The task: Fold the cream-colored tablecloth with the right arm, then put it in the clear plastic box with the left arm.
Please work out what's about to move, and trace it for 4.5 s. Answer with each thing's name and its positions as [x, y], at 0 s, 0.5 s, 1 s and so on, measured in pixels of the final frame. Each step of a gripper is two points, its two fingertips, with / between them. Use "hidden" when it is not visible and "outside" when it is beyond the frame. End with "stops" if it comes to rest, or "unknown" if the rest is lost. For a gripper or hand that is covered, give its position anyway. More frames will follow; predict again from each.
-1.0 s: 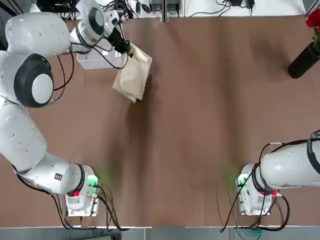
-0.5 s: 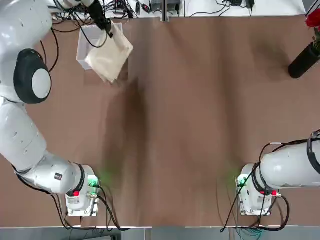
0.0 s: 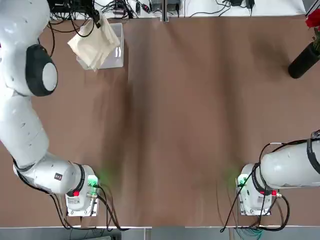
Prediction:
cream-colored tablecloth: [94, 43] [93, 44] [96, 45] [98, 44] [99, 43] stops
left gripper: [98, 28]/[100, 26] [98, 30]/[100, 29] [102, 34]/[104, 34] [105, 35]/[107, 34] [107, 35]/[110, 33] [103, 15]/[106, 13] outside [66, 17]/[84, 17] [65, 25]/[83, 24] [63, 17]/[81, 16]

